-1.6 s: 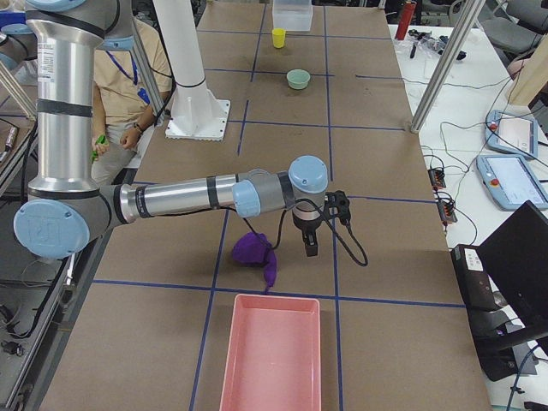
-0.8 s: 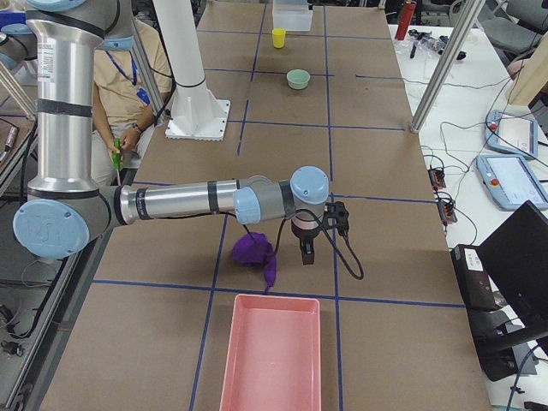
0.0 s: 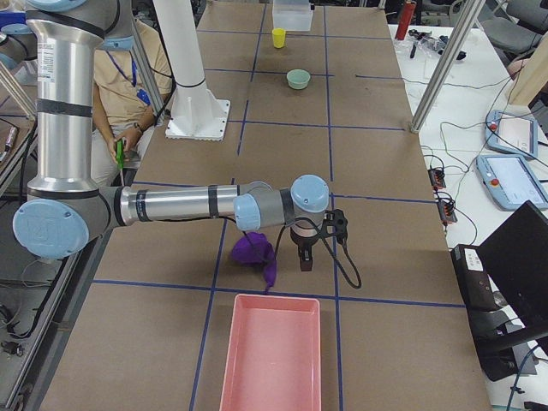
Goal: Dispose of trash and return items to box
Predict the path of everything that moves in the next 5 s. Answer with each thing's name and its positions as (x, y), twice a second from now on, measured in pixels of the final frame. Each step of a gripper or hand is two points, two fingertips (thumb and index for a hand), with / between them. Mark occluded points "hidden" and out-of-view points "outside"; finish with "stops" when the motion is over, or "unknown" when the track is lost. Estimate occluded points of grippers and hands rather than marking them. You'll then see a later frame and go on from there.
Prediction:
yellow cup: (278, 38) (278, 38) (278, 38) (278, 38) (278, 38) (278, 38) (278, 38) (280, 34) (286, 18) (292, 11) (298, 4)
robot's left gripper: (312, 8)/(308, 15) (293, 18)/(290, 24) (284, 26)/(282, 33) (282, 29)/(280, 36) (279, 31)/(277, 38) (277, 34)/(274, 41) (276, 38)/(275, 41) (279, 36)/(278, 36) (287, 17)/(286, 18) outside (297, 2)/(297, 2)
robot's right gripper: (301, 240)/(304, 268) (303, 234)/(305, 261) (306, 227)/(309, 254) (305, 227)/(309, 254) stops

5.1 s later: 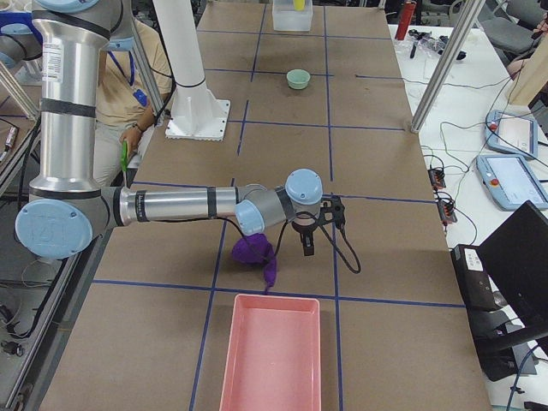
yellow cup: (299, 3) (296, 10) (294, 13) stops
purple cloth: (256, 255) (256, 255) (256, 255) (256, 255) (256, 255) (256, 255) (256, 255) (256, 255) (256, 255) (265, 253) (276, 251)
green-handled stick: (124, 162) (124, 162) (123, 162) (122, 162) (120, 158) (119, 153) (117, 149) stops
hand on the right: (121, 140)/(125, 152) (120, 140)/(125, 152) (120, 141)/(124, 152) (121, 141)/(123, 152) (157, 78)/(161, 84) (153, 95)/(156, 102) (150, 113)/(150, 121) (149, 118)/(149, 126) stops
robot's left gripper: (297, 2)/(297, 3) (293, 12)/(292, 13) (291, 16)/(290, 16) (291, 15)/(291, 17) (300, 9)/(298, 12) outside/(311, 1) outside outside outside (319, 6)/(319, 11) (311, 37)/(312, 41)
robot's right gripper: (303, 224)/(308, 250) (303, 224)/(307, 250) (302, 224)/(307, 250) (302, 224)/(307, 250) (302, 218)/(306, 244) (292, 218)/(293, 241) (266, 234)/(265, 259) (268, 236)/(264, 261) (268, 241)/(264, 262) (265, 250)/(265, 251) (276, 234)/(276, 235)

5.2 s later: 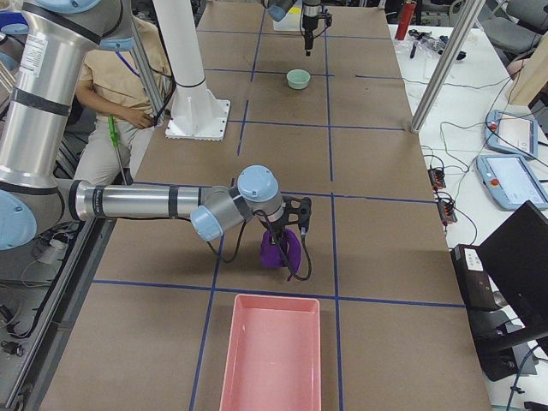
pale green bowl: (298, 79) (298, 79) (298, 79) (298, 79) (308, 65) (318, 51) hidden hidden hidden hidden (286, 1)
purple cloth: (281, 250) (282, 273) (284, 295) (280, 318) (273, 339) (266, 358) stops
hand on the left: outside outside outside outside outside outside outside (143, 106)/(148, 108) (138, 106)/(142, 109) (133, 105)/(136, 109) (130, 105)/(133, 110)
hand on the right: (151, 117)/(152, 124) (151, 117)/(153, 124) (152, 117)/(153, 124) (152, 117)/(153, 124) (151, 118)/(153, 125) (151, 119)/(152, 126) (148, 115)/(151, 122) (146, 112)/(150, 118) (143, 109)/(143, 115) (140, 106)/(137, 111) (138, 104)/(134, 109)
robot's left gripper: (306, 49)/(307, 55) (298, 65)/(299, 72) (293, 71)/(294, 78) (293, 75)/(293, 79) (297, 74)/(297, 74) (313, 50)/(314, 51) (320, 11)/(320, 11) outside outside outside outside
robot's right gripper: (281, 232)/(281, 233) (292, 252)/(292, 253) (290, 278)/(290, 280) (285, 299)/(285, 301) (278, 317)/(278, 318) (273, 337)/(273, 345) (278, 327)/(282, 357) (294, 294)/(299, 328) (310, 240)/(314, 270) (311, 224)/(314, 252) (310, 223)/(314, 251)

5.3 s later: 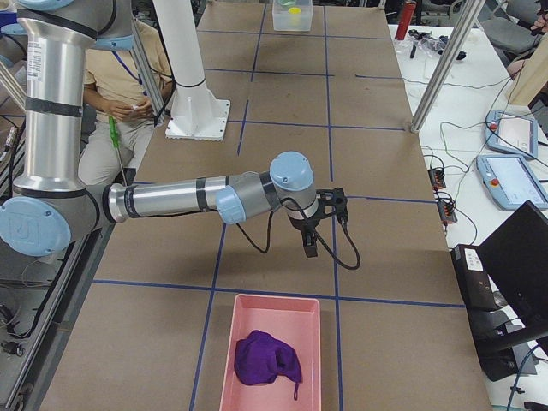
hand on the left: (130, 105)/(133, 110) (130, 106)/(133, 111) (129, 107)/(133, 113) (131, 108)/(136, 114) (131, 112)/(135, 119) (123, 92)/(126, 95) (111, 57)/(114, 53) (112, 57)/(115, 53) (112, 79)/(115, 80) (112, 102)/(114, 109) (112, 126)/(113, 139)
hand on the right: (138, 104)/(134, 109) (138, 105)/(134, 111) (139, 106)/(134, 113) (139, 107)/(135, 114) (139, 117)/(136, 125) (140, 122)/(136, 130) stops
robot's left gripper: outside outside outside (311, 2)/(309, 6) (303, 7)/(299, 11) (302, 4)/(298, 11) outside/(302, 2) outside stops
robot's right gripper: (310, 224)/(314, 252) (310, 224)/(314, 252) (309, 224)/(313, 252) (308, 225)/(312, 253) (306, 228)/(310, 255) (302, 228)/(308, 254) (300, 228)/(305, 254) (296, 232)/(300, 258) stops

